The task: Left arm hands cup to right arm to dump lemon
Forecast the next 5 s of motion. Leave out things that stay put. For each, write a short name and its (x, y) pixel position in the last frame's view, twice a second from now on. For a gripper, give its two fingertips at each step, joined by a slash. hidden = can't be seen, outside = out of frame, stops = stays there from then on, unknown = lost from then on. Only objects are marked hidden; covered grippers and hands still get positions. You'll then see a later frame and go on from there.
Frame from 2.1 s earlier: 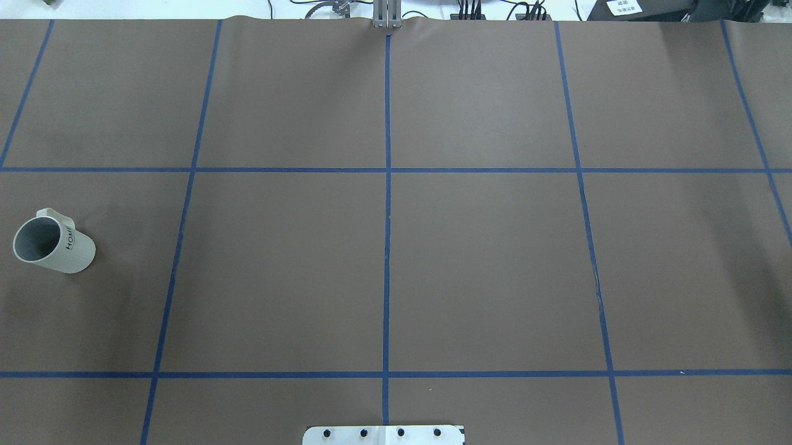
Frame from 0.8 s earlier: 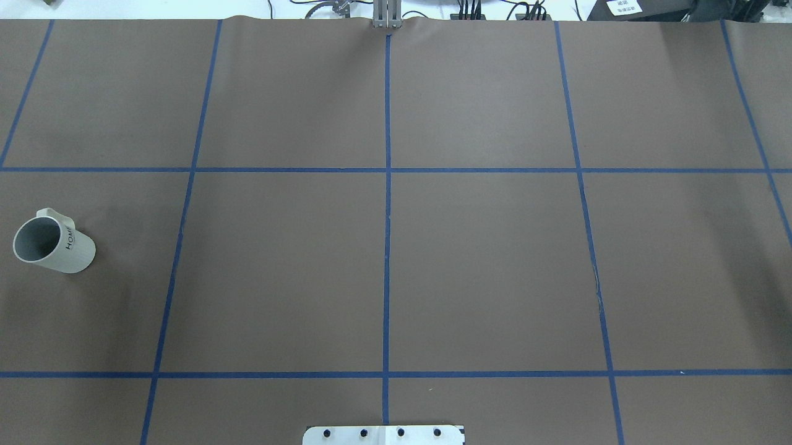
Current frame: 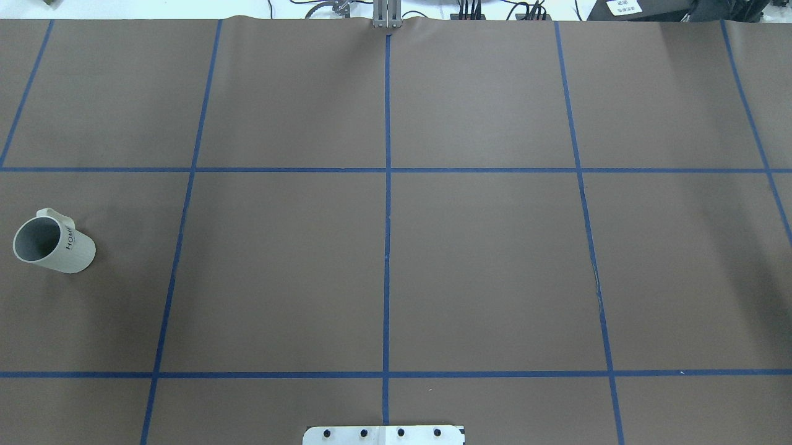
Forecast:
white mug: (56, 244) (56, 244) (56, 244) (56, 243) (57, 240) (72, 220) (142, 178) (228, 155) (308, 136) (368, 125) (402, 124)
lemon: hidden hidden hidden hidden hidden hidden hidden hidden hidden (368, 127) (401, 127)
robot's left gripper: outside outside/(13, 210) outside/(39, 231) (4, 237)/(41, 240) (29, 237)/(31, 237) (43, 216)/(45, 216) (100, 170)/(102, 170) (202, 164)/(204, 164) (291, 141)/(293, 140) (359, 120)/(361, 119) (398, 117)/(400, 116)
robot's right gripper: outside outside outside outside outside outside (774, 164)/outside (692, 159)/(727, 154) (597, 146)/(633, 136) (515, 163)/(555, 148) (451, 191)/(495, 174)

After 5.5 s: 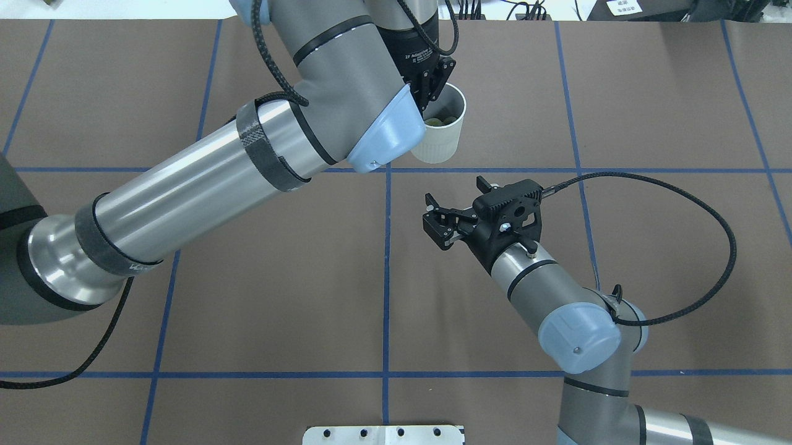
white mug: (437, 124) (446, 139) (451, 149) (456, 158) (457, 160) (457, 162) (459, 164) stops
lemon: (436, 126) (445, 142) (450, 151) (455, 159) (456, 161) (457, 163) (459, 166) stops
robot's left gripper: (414, 129)/(416, 128) (421, 144)/(423, 143) (428, 158)/(429, 157) (431, 163)/(433, 162) (429, 165)/(430, 163) (431, 167)/(433, 166) (434, 170)/(436, 169) (437, 175)/(439, 174) (439, 178)/(441, 177) (440, 179)/(442, 177) (425, 171)/(460, 151)
robot's right gripper: (429, 198)/(476, 182) (425, 193)/(474, 179) (423, 188)/(473, 175) (423, 184)/(474, 172) (425, 182)/(476, 170) (422, 181)/(473, 169) (423, 179)/(474, 168) (427, 174)/(477, 163) stops

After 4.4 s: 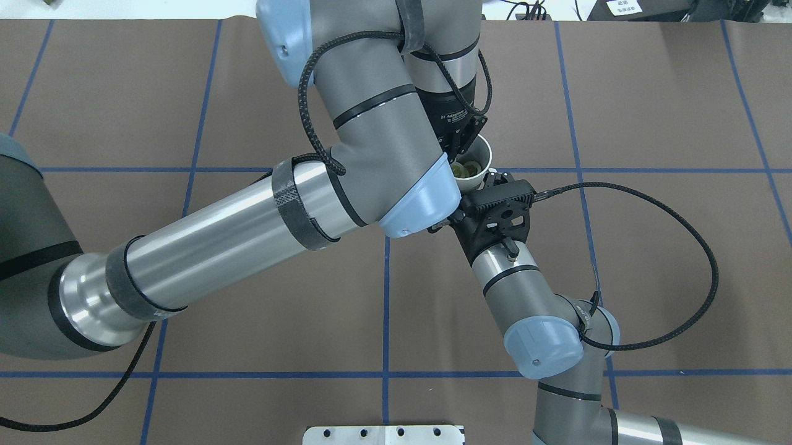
white mug: (465, 167) (464, 163) (466, 159) (514, 150) (616, 151) (733, 147) hidden hidden hidden hidden hidden
lemon: (465, 169) (465, 167) (468, 164) (517, 157) (604, 159) hidden hidden hidden hidden hidden hidden
robot's left gripper: (440, 179)/(442, 178) (427, 176)/(456, 160) (403, 127)/(460, 93) (356, 98)/(414, 64) (330, 102)/(387, 71) (329, 106)/(386, 75) (329, 108)/(386, 77) (330, 108)/(386, 77) (329, 108)/(386, 77) (328, 104)/(384, 73) (328, 98)/(384, 68)
robot's right gripper: (428, 173)/(476, 163) (429, 173)/(476, 163) (433, 167)/(479, 157) (479, 157)/(524, 149) (576, 159)/(617, 152) (692, 155)/(730, 152) outside outside outside outside outside

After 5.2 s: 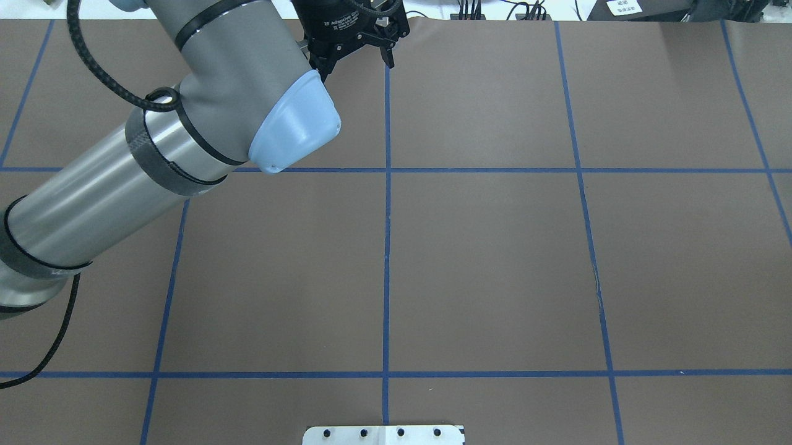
white mug: hidden hidden hidden hidden hidden hidden hidden hidden (768, 93) (662, 79) (557, 85)
robot's left gripper: (329, 96)/(386, 65) (326, 87)/(384, 56) (321, 78)/(381, 46) (321, 78)/(383, 46) (323, 79)/(384, 47) (322, 78)/(384, 47) (322, 80)/(384, 48) (321, 84)/(382, 53) stops
robot's right gripper: outside outside outside outside outside outside outside outside (745, 82)/(746, 108) (630, 76)/(651, 92) (524, 87)/(558, 97)

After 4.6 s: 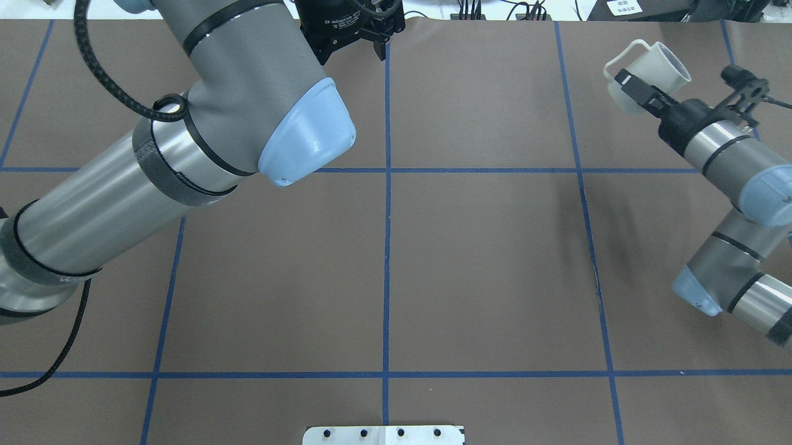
white mug: (650, 78) (544, 86) (484, 112) (429, 141) (415, 156) (415, 161) (415, 163) stops
robot's left gripper: (319, 84)/(378, 56) (324, 83)/(382, 56) (332, 90)/(389, 67) (346, 105)/(403, 84) (357, 128)/(411, 106) (366, 150)/(419, 130) (369, 169)/(420, 149) (377, 175)/(414, 160) (377, 175)/(409, 162) (380, 174)/(406, 164) (383, 173)/(404, 165)
robot's right gripper: (617, 77)/(640, 92) (512, 90)/(547, 99) (444, 119)/(484, 123) (403, 151)/(447, 148) (388, 167)/(432, 163) stops

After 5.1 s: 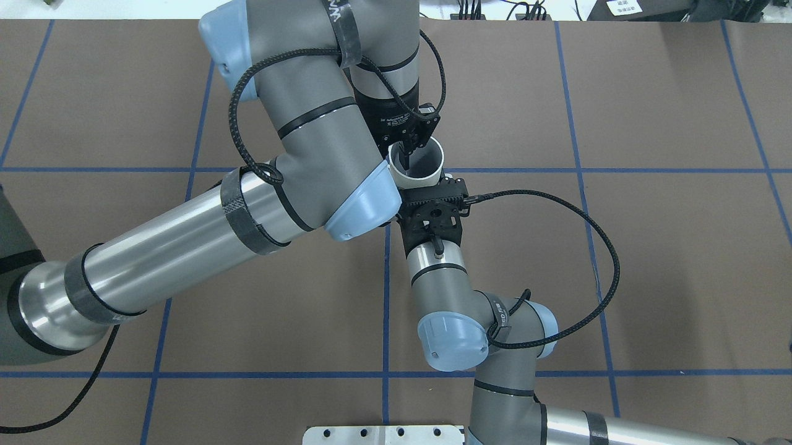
white mug: (417, 167) (417, 167) (417, 167) (415, 156) (404, 120) (365, 103) (283, 120) (208, 140) (143, 156) (84, 171) (66, 179)
robot's left gripper: (384, 173)/(404, 165) (388, 172)/(398, 168) (391, 170)/(393, 169) (391, 161)/(393, 160) (381, 122)/(383, 121) (346, 95)/(348, 94) (253, 117)/(255, 117) (171, 125)/(173, 125) (114, 139)/(115, 140) (49, 163)/(50, 163) (27, 176)/(28, 176)
robot's right gripper: (390, 172)/(435, 167) (389, 172)/(435, 167) (386, 173)/(438, 168) (381, 186)/(433, 180) (387, 191)/(438, 185) (398, 190)/(449, 182) (433, 167)/(482, 158) (518, 146)/(565, 132) (650, 150)/(692, 134) (764, 180)/outside outside

